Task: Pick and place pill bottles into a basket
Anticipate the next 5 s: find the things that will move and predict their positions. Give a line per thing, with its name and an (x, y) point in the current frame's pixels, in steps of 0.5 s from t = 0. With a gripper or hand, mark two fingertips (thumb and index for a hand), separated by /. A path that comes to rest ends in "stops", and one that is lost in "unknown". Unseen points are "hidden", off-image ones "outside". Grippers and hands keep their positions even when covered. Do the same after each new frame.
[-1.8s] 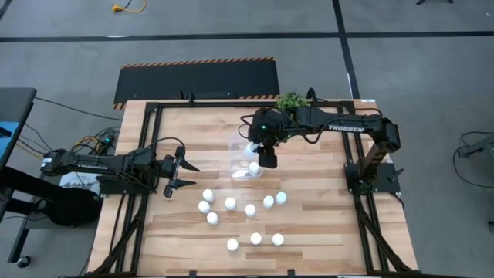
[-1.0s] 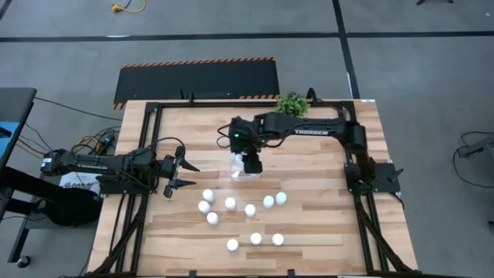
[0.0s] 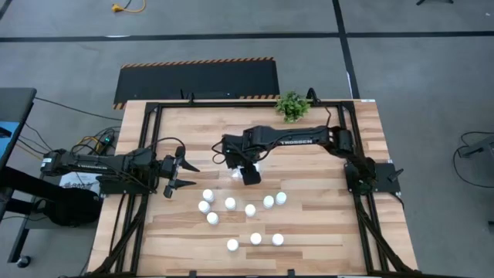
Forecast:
robot's right gripper: (244, 172)/(242, 165) (245, 174)/(243, 165) (245, 175)/(243, 167) (245, 175)/(243, 166) (243, 169)/(240, 159) (260, 155)/(259, 145) (270, 160)/(270, 150) (279, 175)/(278, 165) (291, 187)/(291, 178) (290, 190)/(291, 183) (294, 188)/(296, 179)

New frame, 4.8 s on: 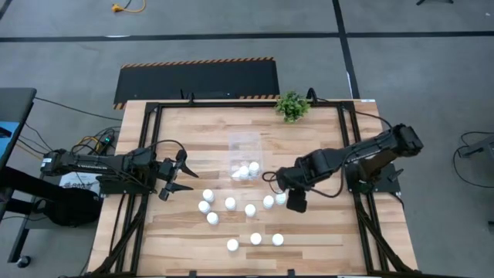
robot's right gripper: (292, 195)/(294, 187) (291, 167)/(294, 157) (286, 183)/(287, 173) (284, 197)/(285, 185) (284, 198)/(284, 186) (283, 201)/(283, 190) stops

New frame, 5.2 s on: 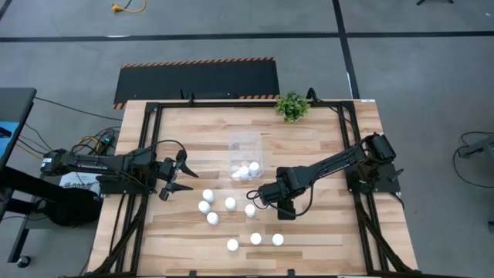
white pill bottle: hidden hidden hidden hidden hidden (260, 156) (258, 154) (256, 151) (251, 151) (239, 158) (237, 163)
robot's right gripper: (282, 201)/(282, 193) (285, 198)/(284, 190) (280, 187)/(280, 178) (275, 170)/(275, 162) (272, 161)/(271, 153) (267, 156)/(267, 148) (263, 155)/(262, 146) (259, 151)/(258, 142) (255, 153)/(253, 145) (244, 158)/(242, 151) (241, 163)/(239, 156)

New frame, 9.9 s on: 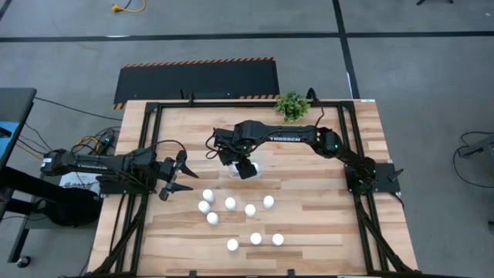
human hand: outside outside outside outside outside outside outside outside (301, 32)/(296, 42) (452, 131)/(448, 143) outside
robot's right gripper: (238, 167)/(235, 159) (238, 166)/(235, 159) (239, 169)/(236, 162) (240, 169)/(237, 162) (240, 169)/(237, 162) (241, 170)/(236, 161) (241, 169)/(236, 160) (256, 162)/(253, 152) (269, 146)/(268, 134) (273, 148)/(271, 134) (273, 163)/(275, 152)

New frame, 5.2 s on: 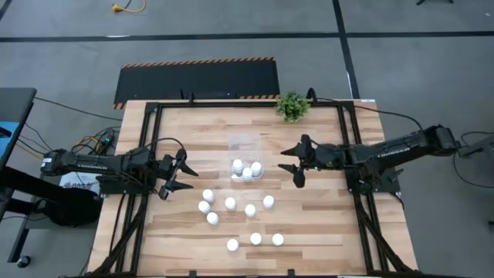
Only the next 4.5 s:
robot's left gripper: (199, 176)/(194, 187) (201, 173)/(197, 184) (209, 172)/(207, 183) (210, 183)/(206, 193) (212, 186)/(208, 196) (211, 186)/(206, 196) (210, 184)/(205, 194) (209, 188)/(205, 198) stops
robot's right gripper: (278, 165)/(281, 154) (281, 165)/(284, 154) (282, 164)/(285, 153) (282, 164)/(285, 154) (284, 181)/(282, 169) (285, 186)/(281, 174) stops

